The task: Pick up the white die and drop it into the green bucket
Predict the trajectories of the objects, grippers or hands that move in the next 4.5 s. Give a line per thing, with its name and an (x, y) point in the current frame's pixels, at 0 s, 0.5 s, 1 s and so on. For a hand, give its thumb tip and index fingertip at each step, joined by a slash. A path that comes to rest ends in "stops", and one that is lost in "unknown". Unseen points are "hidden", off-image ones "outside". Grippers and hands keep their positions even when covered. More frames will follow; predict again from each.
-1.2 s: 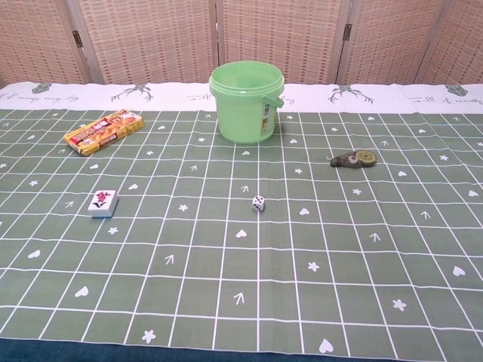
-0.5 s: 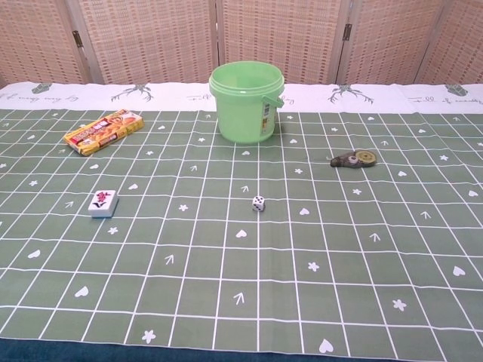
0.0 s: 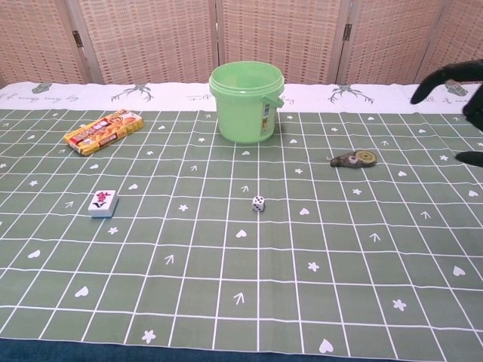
white die: (258, 204) (258, 204) (258, 204) (258, 204) (257, 204) (261, 201) (264, 156) (267, 100) (257, 147) (262, 150)
robot hand: (457, 157)/(413, 102) (343, 177)/(315, 142) (291, 197)/(270, 173) (271, 208)/(258, 192) (260, 211)/(250, 198) (261, 208)/(254, 198) (269, 157)/(256, 136) (277, 95)/(255, 59) (353, 86)/(321, 7) (481, 115)/(462, 29)

